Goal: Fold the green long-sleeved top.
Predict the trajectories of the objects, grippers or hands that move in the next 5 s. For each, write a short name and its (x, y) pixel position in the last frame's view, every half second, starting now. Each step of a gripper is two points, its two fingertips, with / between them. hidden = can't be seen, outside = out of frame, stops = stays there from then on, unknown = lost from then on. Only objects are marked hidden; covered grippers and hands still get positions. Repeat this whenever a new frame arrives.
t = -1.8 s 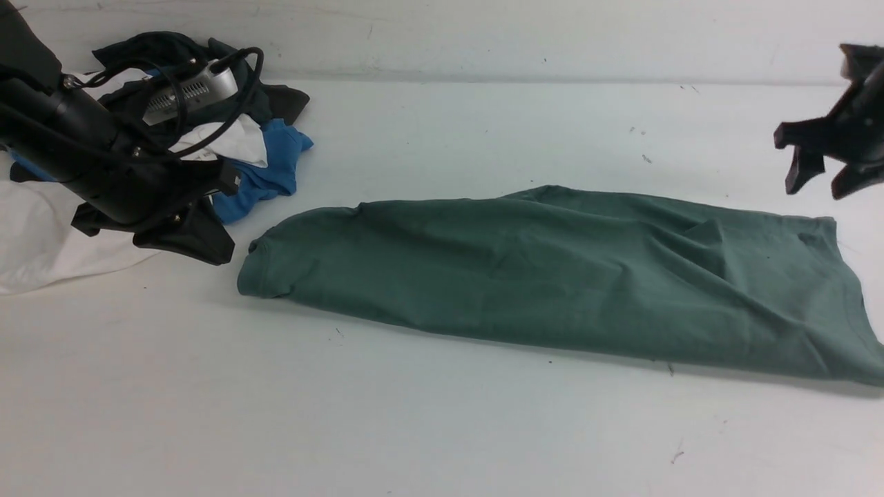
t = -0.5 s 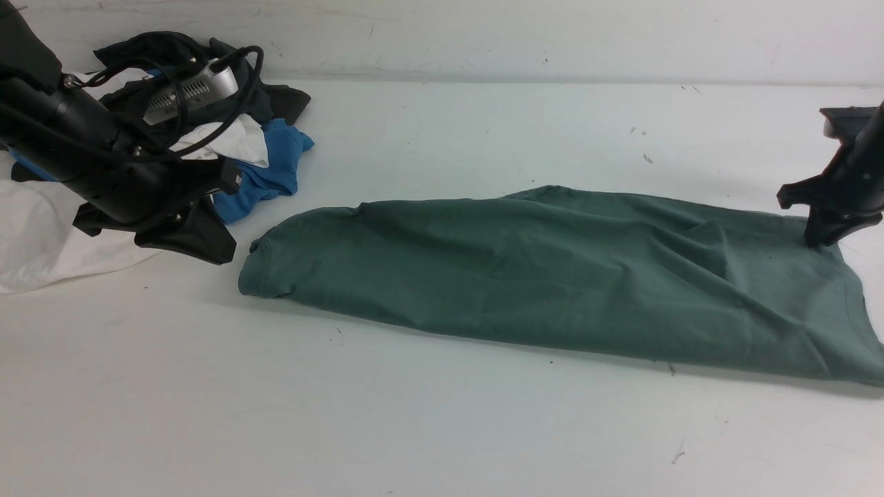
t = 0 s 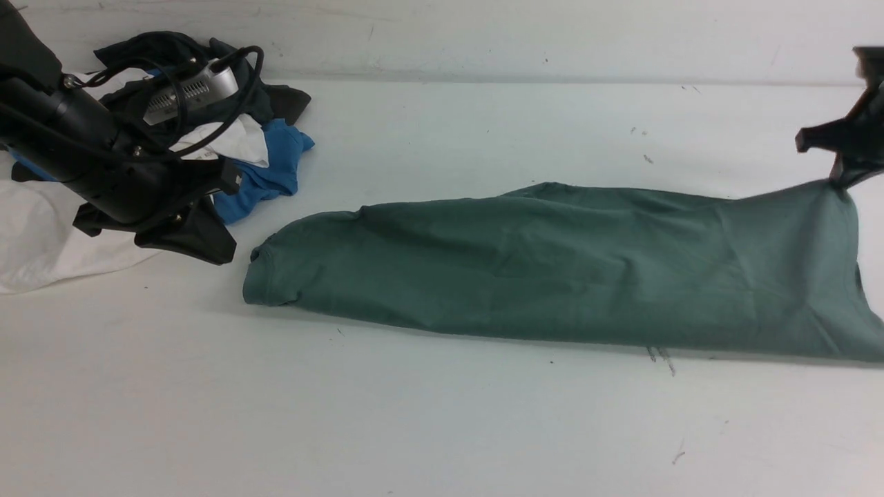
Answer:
green long-sleeved top: (586, 269) (590, 262) (590, 262) (605, 262) (613, 263) (617, 264) (581, 271) (503, 281) (402, 284) (469, 287) (475, 295)
robot's left gripper: (229, 253)/(229, 253) (229, 244)/(229, 244) (224, 239)/(233, 236) (226, 245)/(235, 242) (256, 277)/(270, 273) (288, 288)/(329, 274) (354, 293)/(370, 279) (164, 266)/(169, 265) (263, 137)/(267, 134) (560, 207)/(577, 203) (493, 154)/(527, 137)
robot's right gripper: (840, 180)/(841, 180) (839, 199)/(857, 198) (864, 176)/outside (829, 313)/(830, 314) outside (867, 187)/(867, 187) (864, 186)/(864, 186) outside outside outside (864, 314)/(864, 314)

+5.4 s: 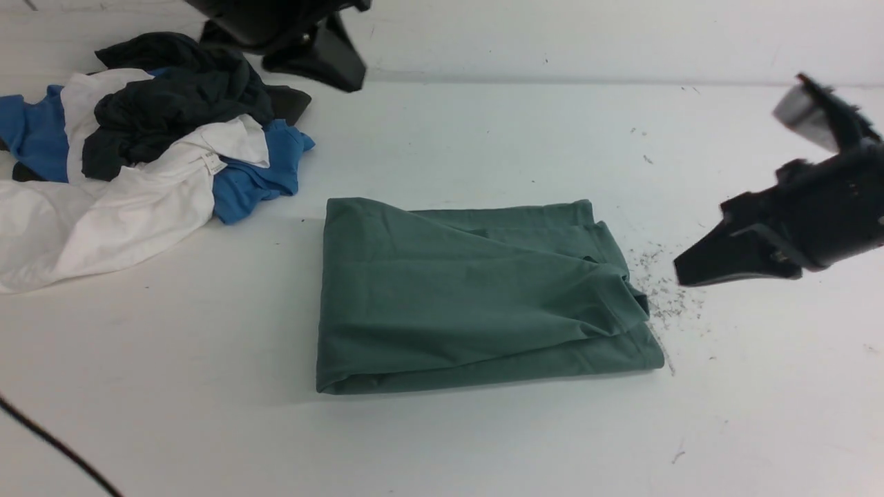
robot's left gripper: (361, 83)/(361, 83) (200, 179)/(200, 179) (210, 180)/(210, 180) (239, 175)/(239, 175) (239, 175)/(239, 175) (222, 163)/(222, 163) (33, 116)/(33, 116) outside outside outside outside
robot's right gripper: (685, 267)/(685, 267) (845, 210)/(845, 210) outside outside outside outside stops

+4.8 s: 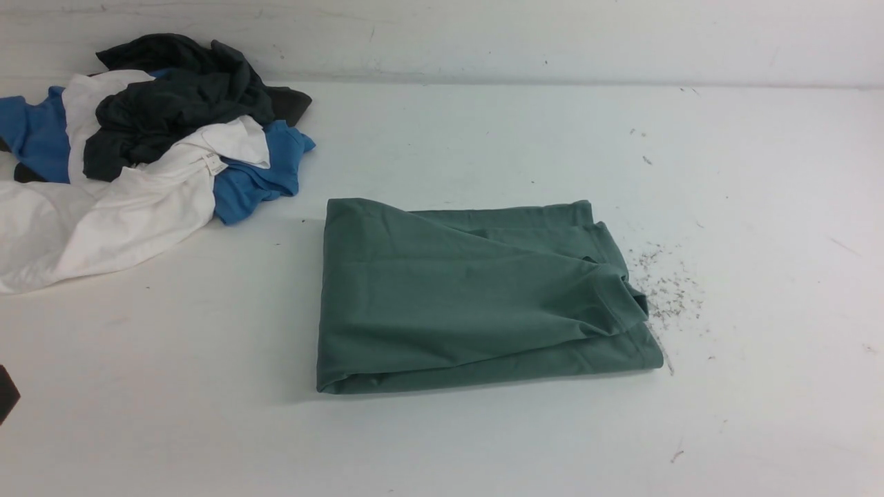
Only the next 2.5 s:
robot's left gripper: outside (18, 484)/(18, 484) (29, 496)/(29, 496) stops

